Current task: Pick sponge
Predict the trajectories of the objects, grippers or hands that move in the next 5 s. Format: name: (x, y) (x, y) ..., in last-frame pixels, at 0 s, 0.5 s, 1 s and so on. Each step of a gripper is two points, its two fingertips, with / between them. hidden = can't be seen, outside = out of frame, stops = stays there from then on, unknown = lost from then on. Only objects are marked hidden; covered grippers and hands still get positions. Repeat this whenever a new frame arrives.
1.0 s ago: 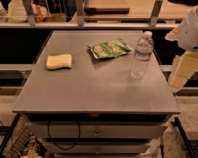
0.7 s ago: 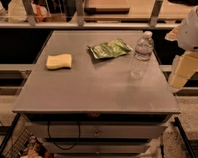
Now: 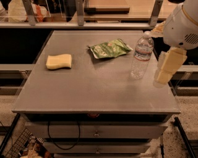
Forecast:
robot gripper: (158, 86)/(149, 35) (145, 74)/(134, 21) (131, 63)/(119, 8) (117, 65)/(104, 12) (102, 67)/(90, 16) (86, 70)/(75, 21) (74, 71)/(68, 28) (66, 72)/(64, 34) (60, 75)/(60, 40) (57, 78)/(58, 44) (56, 80)/(58, 48)

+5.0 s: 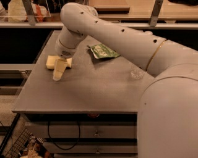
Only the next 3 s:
yellow sponge: (59, 62) (59, 64) (59, 64) (64, 58) (67, 49) (69, 40) (71, 30)
robot gripper: (56, 80)/(58, 48) (55, 78)/(57, 54) (55, 73)/(57, 57) (61, 66)/(62, 50) (64, 58)/(65, 42) (67, 49)/(67, 32) (69, 40)/(69, 23)

